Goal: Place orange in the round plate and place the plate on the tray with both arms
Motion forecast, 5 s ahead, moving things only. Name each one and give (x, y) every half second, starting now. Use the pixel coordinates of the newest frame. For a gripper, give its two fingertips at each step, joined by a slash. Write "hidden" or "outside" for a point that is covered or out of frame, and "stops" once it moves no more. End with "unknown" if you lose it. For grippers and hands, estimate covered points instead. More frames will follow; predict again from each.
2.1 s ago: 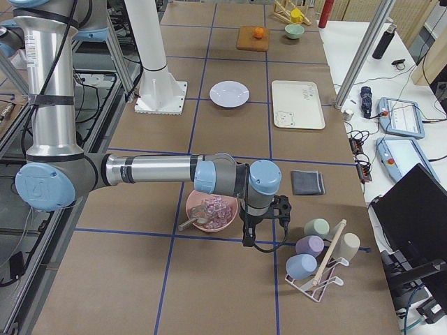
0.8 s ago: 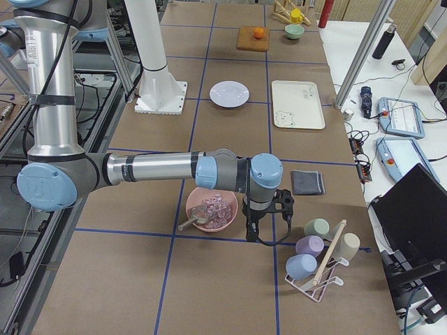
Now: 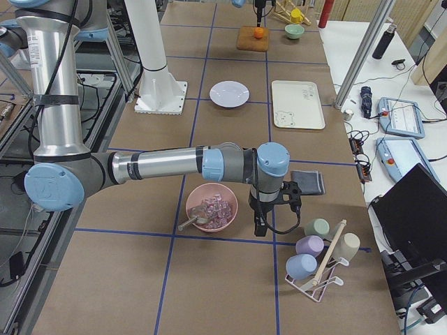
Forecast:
orange: (258, 33) (258, 33) (259, 33) (259, 33) (256, 39) (246, 57) (235, 74) (233, 82) (231, 89) stops
robot's left gripper: (258, 21)/(257, 28) (259, 26)/(259, 33) (258, 30)/(257, 37) (256, 32)/(256, 38) (263, 33)/(263, 38) (252, 54)/(255, 59) (232, 76)/(234, 82) (226, 86)/(228, 93) (228, 91)/(230, 98) (229, 92)/(231, 99) (230, 88)/(232, 97)
robot's right gripper: (256, 209)/(258, 233) (256, 208)/(258, 233) (255, 208)/(257, 233) (255, 205)/(257, 230) (257, 199)/(257, 224) stops

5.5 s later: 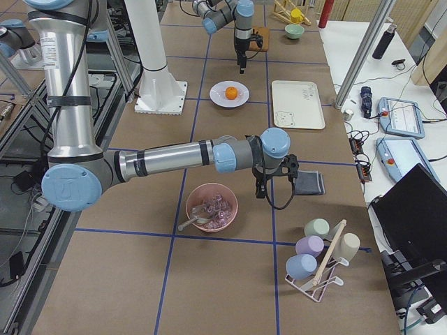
orange: (231, 93) hidden hidden hidden hidden (232, 92) (233, 91) (234, 89) (247, 89) (266, 90) (286, 91)
round white plate: (229, 94) (229, 94) (229, 94) (229, 94) (229, 94) (230, 93) (231, 92) (232, 90) (245, 90) (263, 91) (282, 92)
robot's left gripper: (239, 68)/(241, 76) (260, 42)/(263, 50) (272, 30)/(274, 38) (275, 26)/(278, 34) stops
robot's right gripper: (258, 171)/(258, 193) (261, 135)/(259, 153) (249, 104)/(245, 120) (240, 94)/(235, 110) (232, 96)/(228, 111) (230, 93)/(226, 108) (230, 92)/(227, 107) (232, 91)/(227, 105) (233, 92)/(232, 94) (245, 86)/(245, 88) (276, 93)/(275, 94)

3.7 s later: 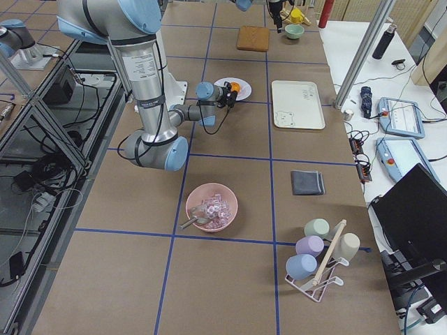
orange: (235, 88) (254, 89) (273, 90) (293, 91) (297, 94) (299, 97) stops
round white plate: (233, 89) (251, 90) (270, 92) (288, 93) (292, 96) (294, 99) stops
robot's left gripper: (275, 26)/(278, 34) (275, 25)/(278, 33) (274, 25)/(277, 33) (273, 25)/(276, 33) (272, 25)/(275, 33) (271, 25)/(275, 33) (272, 23)/(275, 31) (267, 5)/(267, 12) outside/(254, 1) outside outside
robot's right gripper: (232, 92)/(229, 102) (235, 89)/(235, 91) (255, 87)/(254, 89) (283, 97)/(282, 98) (289, 102)/(288, 104) (289, 107)/(285, 117) (281, 128)/(279, 142) (271, 180)/(274, 198) (252, 212)/(256, 235) (245, 218)/(247, 243) (245, 219)/(246, 243)

